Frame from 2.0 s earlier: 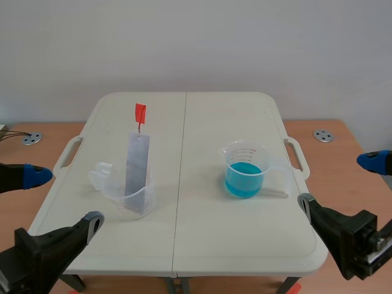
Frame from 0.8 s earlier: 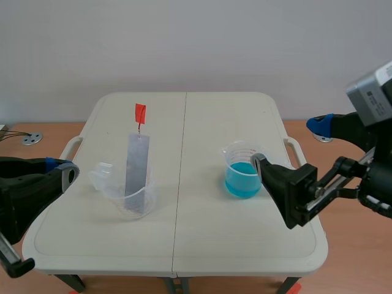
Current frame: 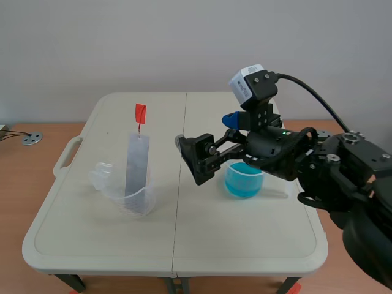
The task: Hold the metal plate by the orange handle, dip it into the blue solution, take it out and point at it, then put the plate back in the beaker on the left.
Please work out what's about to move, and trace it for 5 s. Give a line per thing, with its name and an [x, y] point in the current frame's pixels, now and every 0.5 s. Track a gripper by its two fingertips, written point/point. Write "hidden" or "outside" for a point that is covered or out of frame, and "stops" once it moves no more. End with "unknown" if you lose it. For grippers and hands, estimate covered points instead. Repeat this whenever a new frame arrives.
metal plate with orange handle: [137, 164] [137, 164] [137, 164] [137, 164] [137, 164] [133, 165] [125, 166] [112, 148] [110, 122] [155, 95] [200, 69]
robot's right gripper: [181, 139]/[224, 122] [130, 123]/[174, 107] [113, 122]/[158, 109] [106, 124]/[149, 111] [114, 121]/[140, 114] [125, 118]/[131, 116] [114, 121]/[115, 121] [97, 109]/[98, 108] [91, 69]/[92, 69] [125, 20]/[127, 20] outside

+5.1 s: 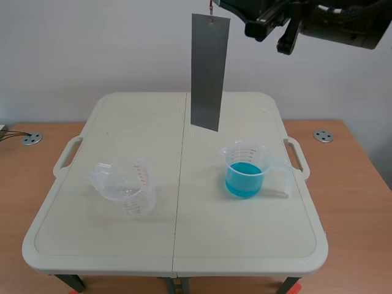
metal plate with orange handle: [209, 64] [255, 53] [277, 55] [274, 54] [270, 56] [272, 55] [269, 59] [267, 61] [267, 62] [265, 72] [252, 89]
robot's left gripper: outside outside outside [75, 132]/[75, 132] [174, 106]/[174, 106] [218, 114]/[218, 114] [220, 115]/[220, 115] [220, 115]/[220, 115] [219, 116]/[219, 116] [151, 132]/[151, 132] [26, 206]/[26, 206]
robot's right gripper: outside outside outside outside outside outside outside outside outside [276, 8]/[277, 7] [265, 39]/[265, 39]

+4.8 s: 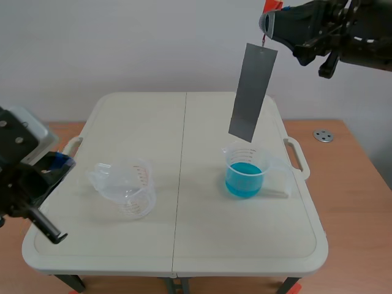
metal plate with orange handle: [255, 80] [249, 102] [251, 117] [255, 129] [249, 139] [244, 148] [244, 150] [244, 151] [244, 151] [248, 149] [255, 140]
robot's left gripper: [73, 161]/[73, 161] outside outside outside outside stops
robot's right gripper: [266, 21]/[267, 20] [259, 51]/[259, 50] [259, 70]/[259, 70] [263, 86]/[263, 86] [256, 110]/[257, 109] [245, 115]/[246, 115] [245, 116]/[246, 116] [245, 116]/[246, 116] [245, 116]/[246, 116] [252, 114]/[252, 114] [260, 105]/[261, 105]

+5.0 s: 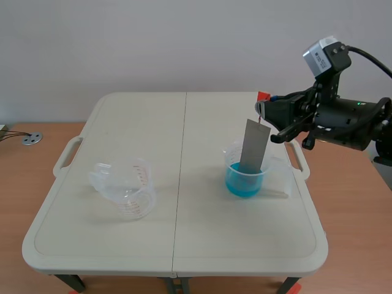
metal plate with orange handle: [255, 140] [262, 117] [265, 94] [265, 80] [265, 73] stops
robot's left gripper: outside outside outside outside [42, 140]/[42, 140] [142, 118]/[142, 118] [201, 112]/[201, 112] [208, 122]/[208, 122] [208, 122]/[208, 122] [192, 125]/[192, 125] [86, 121]/[86, 121]
robot's right gripper: [260, 105]/[261, 105] [268, 78]/[268, 78] [270, 45]/[271, 45] [274, 16]/[275, 15] [277, 5]/[278, 4] [277, 5]/[278, 4] [277, 5]/[278, 4] [277, 8]/[277, 8] stops

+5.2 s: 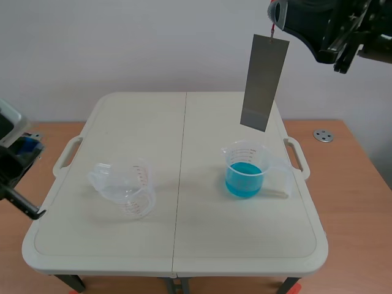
metal plate with orange handle: [265, 72] [257, 65] [220, 57] [176, 51] [125, 65] [88, 68] [79, 78] [78, 91] [92, 116] [108, 118] [108, 130]
robot's left gripper: [39, 148]/[39, 148] outside outside outside outside stops
robot's right gripper: [277, 8]/[277, 8] outside outside outside outside outside [54, 14]/[55, 14] [49, 28]/[50, 27] [67, 63]/[69, 62] [87, 67]/[88, 66] [88, 82]/[89, 81]

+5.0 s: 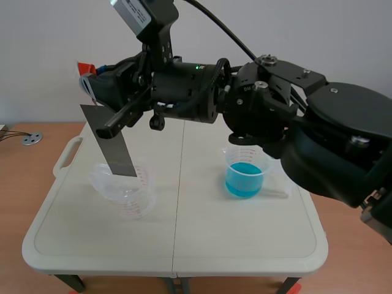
metal plate with orange handle: [108, 130] [107, 137] [114, 145] [120, 155] [123, 163] [123, 167] [126, 165] [131, 159] [133, 157] stops
robot's right gripper: [88, 82]/[89, 81] [89, 93]/[91, 93] [107, 104]/[108, 103] [108, 115]/[109, 114] [112, 129]/[113, 128] [109, 131]/[111, 129] [98, 131]/[124, 115] [134, 107]/[169, 94] [140, 99]/[181, 85] [186, 98]/[225, 80] [251, 120]/[288, 98]

